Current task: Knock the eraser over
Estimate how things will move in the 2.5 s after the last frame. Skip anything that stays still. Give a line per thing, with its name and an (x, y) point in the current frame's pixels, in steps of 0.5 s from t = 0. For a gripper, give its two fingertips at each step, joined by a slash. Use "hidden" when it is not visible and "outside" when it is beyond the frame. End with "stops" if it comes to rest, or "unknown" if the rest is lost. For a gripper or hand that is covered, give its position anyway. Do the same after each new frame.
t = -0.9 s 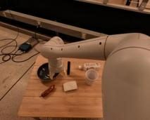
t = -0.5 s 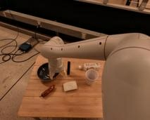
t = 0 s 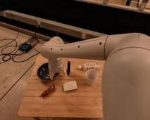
robot's right gripper: (52, 79)/(67, 77) (52, 79)/(67, 77) (52, 79)/(67, 77) (57, 75)/(71, 73) (62, 70)/(74, 68) (66, 67)/(78, 65)

